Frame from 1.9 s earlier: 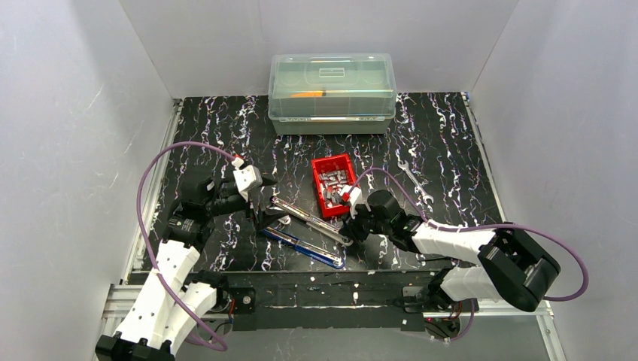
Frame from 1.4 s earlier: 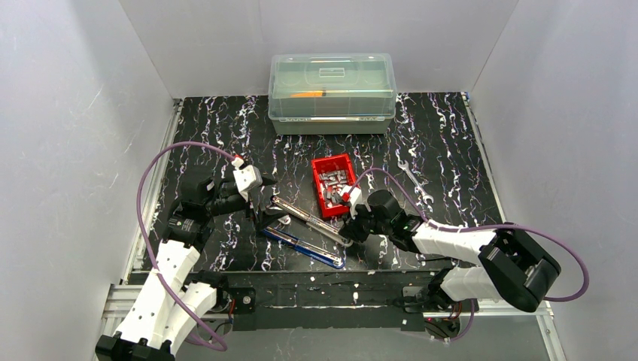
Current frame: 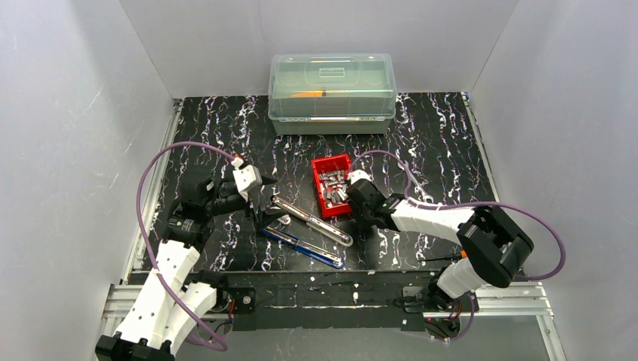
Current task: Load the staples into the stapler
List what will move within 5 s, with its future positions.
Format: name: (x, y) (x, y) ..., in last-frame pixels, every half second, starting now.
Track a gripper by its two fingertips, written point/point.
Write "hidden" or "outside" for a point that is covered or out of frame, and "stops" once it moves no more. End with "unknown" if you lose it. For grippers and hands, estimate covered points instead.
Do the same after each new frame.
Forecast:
left gripper: (277, 180)/(282, 213) (277, 180)/(282, 212) (273, 168)/(285, 199) (275, 185)/(278, 211) (276, 203)/(271, 224) (275, 204)/(272, 228) (277, 198)/(274, 225) (278, 205)/(274, 230) (276, 213)/(271, 237) (276, 206)/(270, 233) (276, 206)/(270, 232)
right gripper: (359, 226)/(370, 228) (350, 219)/(368, 221) (357, 198)/(374, 199) (350, 194)/(364, 196) (343, 191)/(355, 193) (351, 193)/(363, 195) (354, 209)/(365, 213) (350, 229)/(359, 235) (343, 245)/(352, 252) (333, 261)/(344, 270) (327, 263)/(338, 273)

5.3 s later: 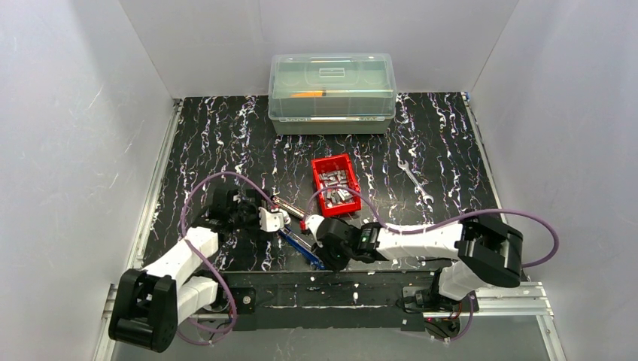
left gripper: (277, 205)/(270, 231) (276, 203)/(271, 227) (274, 203)/(268, 227) (273, 202)/(267, 226) (273, 202)/(267, 226) (273, 201)/(265, 225) (272, 200)/(261, 222) (272, 199)/(260, 221) (272, 201)/(260, 223) (271, 205)/(260, 230) (271, 206)/(261, 231)
right gripper: (319, 260)/(331, 270) (321, 246)/(332, 256) (335, 239)/(345, 246) (336, 239)/(345, 247) (330, 239)/(339, 246) (340, 235)/(349, 240) (359, 228)/(369, 231) (362, 227)/(372, 229) (361, 227)/(369, 230) (352, 227)/(358, 231) (349, 229)/(356, 234)

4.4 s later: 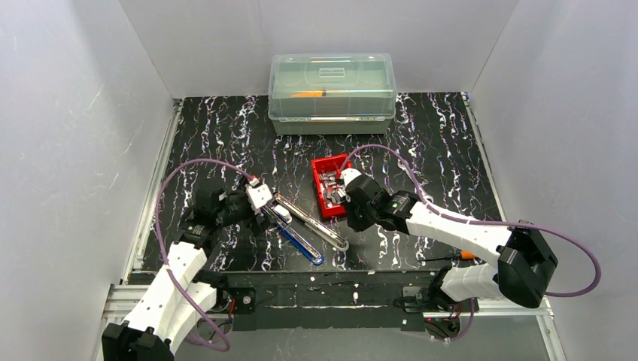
right gripper: (352, 226)/(359, 230) (350, 229)/(357, 233) (348, 231)/(355, 236) (356, 240)/(363, 244) (356, 239)/(362, 243) (356, 238)/(362, 241) (357, 238)/(362, 241) (358, 238)/(361, 240) (352, 228)/(355, 230) (342, 218)/(345, 220) (337, 224)/(340, 227)

